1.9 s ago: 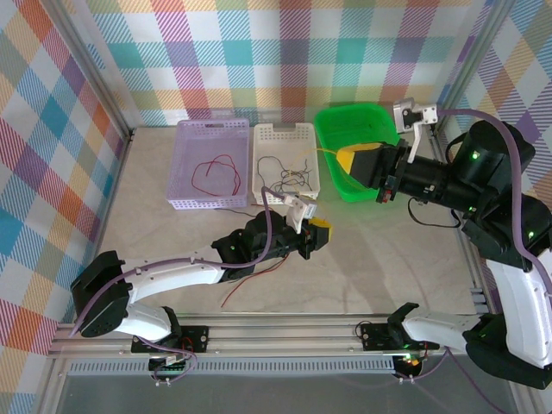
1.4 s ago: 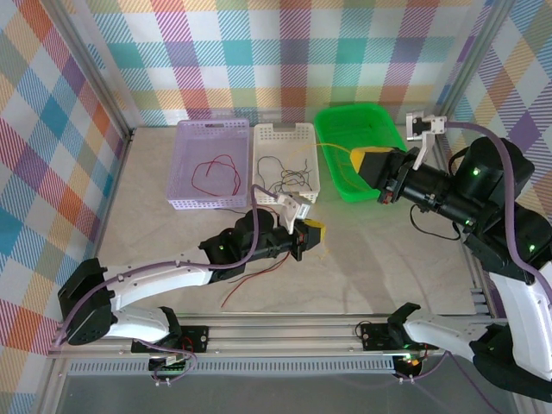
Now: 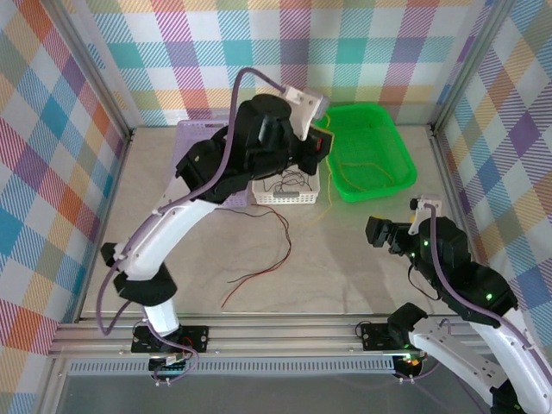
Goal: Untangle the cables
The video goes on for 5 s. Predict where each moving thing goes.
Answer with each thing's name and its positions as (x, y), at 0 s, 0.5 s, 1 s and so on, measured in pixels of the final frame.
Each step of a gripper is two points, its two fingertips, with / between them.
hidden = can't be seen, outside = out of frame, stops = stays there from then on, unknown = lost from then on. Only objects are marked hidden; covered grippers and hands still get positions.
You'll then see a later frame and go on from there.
yellow cable: (326, 177) (344, 161) (362, 144) (371, 140) (363, 143) (364, 151) (369, 161) (368, 167) stops
robot's left gripper: (328, 136)/(328, 136) (345, 105)/(345, 105) (367, 83)/(367, 83) (380, 77)/(380, 77) (362, 76)/(362, 76) (369, 103)/(369, 103) (385, 122)/(385, 122) (379, 147)/(390, 149) (371, 139)/(399, 147) (370, 106)/(401, 113) (369, 125)/(399, 130)
robot's right gripper: (373, 216)/(409, 217) (378, 234)/(412, 234) (378, 237)/(411, 237) (376, 239)/(409, 238) (374, 239)/(406, 237) (373, 239)/(404, 237) (373, 239)/(404, 237) (373, 239)/(404, 237) (374, 238)/(406, 236) (378, 232)/(411, 233) (368, 205)/(404, 206)

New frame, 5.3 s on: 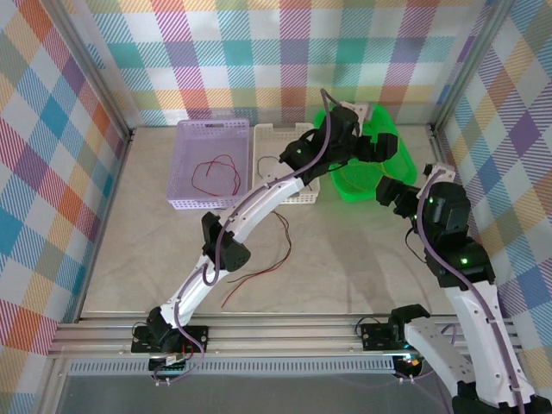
red cable: (269, 256) (269, 256) (269, 256) (269, 256) (269, 256) (269, 256) (269, 256) (272, 253) (277, 239) (280, 228) (282, 215)
black cable: (265, 239) (265, 239) (265, 239) (265, 239) (265, 239) (265, 239) (265, 239) (267, 236) (272, 229) (275, 221) (278, 209)
robot's left gripper: (361, 137)/(392, 140) (342, 131)/(372, 127) (289, 133)/(324, 140) (227, 189)/(261, 201) (183, 224)/(218, 231) (184, 223)/(219, 231) (184, 223)/(219, 231) (185, 224)/(220, 232) (204, 226)/(237, 233) (239, 256)/(265, 260) (256, 265)/(279, 274)
robot's right gripper: (386, 178)/(420, 188) (377, 183)/(407, 192) (384, 160)/(411, 176) (335, 187)/(361, 195) (293, 235)/(315, 234) (281, 249)/(298, 247) (284, 241)/(291, 240) (288, 234)/(288, 234) (291, 215)/(291, 215) (291, 211)/(291, 211) (293, 197)/(293, 197)

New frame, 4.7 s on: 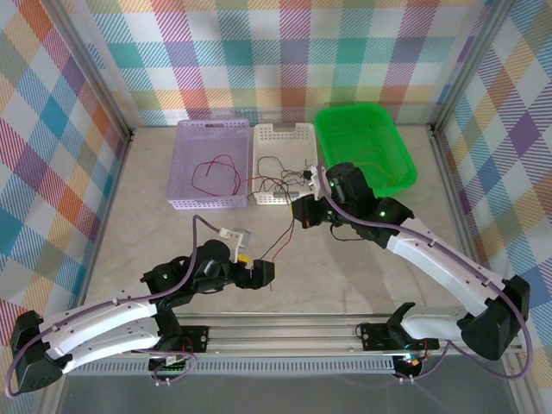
red cable: (281, 226) (283, 207) (285, 203) (286, 199) (286, 199) (286, 201) (263, 224) (236, 224) (216, 218) (206, 198) (204, 167)
black cable: (276, 218) (279, 203) (280, 198) (281, 198) (282, 198) (285, 198) (310, 207) (328, 219) (342, 229) (347, 237) (349, 241)
robot's left gripper: (250, 260)/(274, 267) (258, 265)/(280, 276) (257, 264)/(280, 276) (258, 254)/(283, 268) (266, 254)/(274, 258) (269, 255)/(269, 255) (241, 256)/(241, 256) (219, 256)/(219, 256) (204, 237)/(204, 237) (189, 219)/(189, 219) (177, 184)/(177, 184)
robot's right gripper: (291, 207)/(291, 207) (296, 190)/(296, 190) (300, 183)/(300, 183) (302, 183)/(302, 183) (302, 184)/(302, 184) (304, 186)/(304, 186) (328, 188)/(328, 188) (351, 197)/(351, 197) (361, 217)/(361, 217) (365, 226)/(365, 226) (366, 229)/(366, 229)

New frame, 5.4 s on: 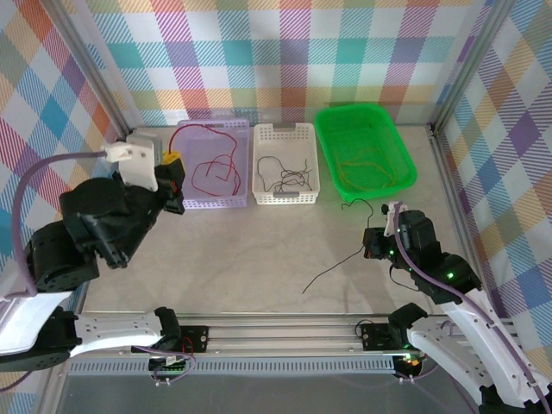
red cable: (210, 141) (213, 121) (213, 125) (226, 144) (223, 150) stops
black cable: (349, 242) (349, 245) (349, 248) (349, 248) (352, 249) (353, 250) (353, 252) (352, 255) (350, 257) (344, 246) (328, 214)
robot's left gripper: (180, 153)/(180, 153) (184, 118)/(184, 118) (193, 121)/(193, 121) (203, 147)/(203, 147) (194, 172)/(194, 172) (193, 181)/(193, 181) (188, 175)/(199, 171) (170, 150)/(198, 138) (145, 181)/(175, 164) (153, 189)/(182, 174) (150, 189)/(181, 174)
robot's right gripper: (366, 232)/(366, 232) (367, 235)/(367, 235) (366, 235)/(366, 235) (369, 234)/(369, 234) (374, 234)/(374, 234) (375, 235)/(375, 235) (375, 239)/(375, 239) (375, 239)/(375, 239) (374, 240)/(374, 240) (365, 225)/(365, 225) (346, 186)/(346, 186)

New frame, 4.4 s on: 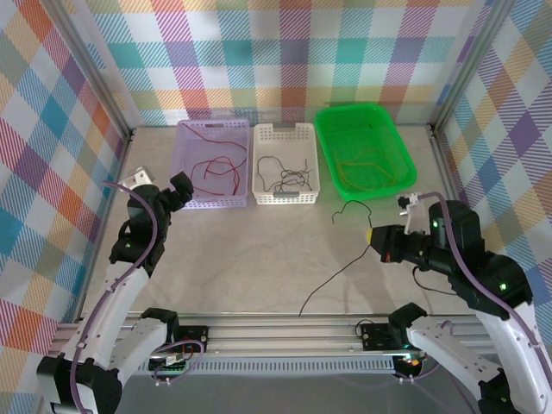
black cable: (347, 252) (331, 220) (316, 189) (304, 172) (285, 162) (289, 159) (291, 157) (288, 160) (284, 164) stops
robot's right gripper: (368, 231)/(368, 231) (351, 193)/(351, 193) (341, 166)/(341, 166) (327, 147)/(327, 147) (304, 134)/(304, 134) (309, 135)/(309, 135) (313, 140)/(313, 140) (304, 145)/(304, 145) (296, 160)/(296, 160) (294, 172)/(294, 172) (293, 180)/(293, 180)

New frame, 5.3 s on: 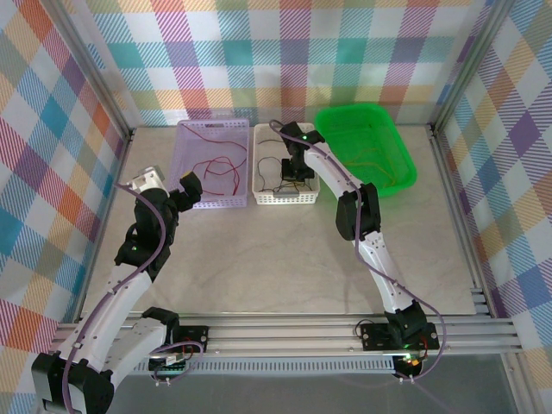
robot's left gripper: (158, 187)/(189, 175) (158, 187)/(189, 175) (158, 187)/(189, 175) (158, 187)/(189, 175) (158, 187)/(189, 175) (159, 188)/(190, 175) (160, 189)/(192, 178) (160, 189)/(192, 178) (164, 189)/(197, 180) (167, 190)/(200, 181) (169, 190)/(202, 182)
robot's right gripper: (293, 180)/(293, 180) (289, 178)/(296, 178) (284, 169)/(299, 169) (276, 166)/(303, 165) (274, 157)/(303, 153) (262, 129)/(295, 119) (298, 166)/(330, 146) (349, 175)/(386, 163) (374, 178)/(409, 179) (376, 192)/(407, 196) (370, 198)/(400, 199)

